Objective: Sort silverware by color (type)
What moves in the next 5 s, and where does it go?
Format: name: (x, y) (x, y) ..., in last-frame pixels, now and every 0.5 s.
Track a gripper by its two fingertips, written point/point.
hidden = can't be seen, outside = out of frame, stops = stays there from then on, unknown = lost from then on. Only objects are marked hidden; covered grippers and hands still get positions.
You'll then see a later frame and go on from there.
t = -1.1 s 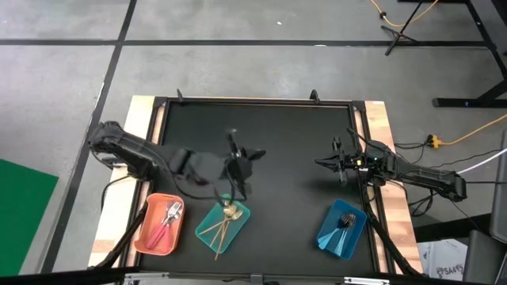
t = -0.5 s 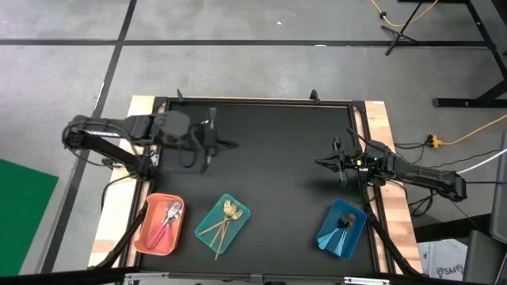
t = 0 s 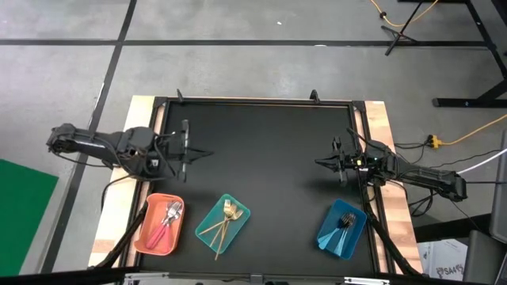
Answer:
left gripper: (214, 153)/(214, 154) (204, 157)/(204, 158) (197, 159)/(197, 160) (193, 160)/(193, 162) (193, 162)/(193, 163) (195, 165)/(195, 166) (198, 167)/(198, 169) stops

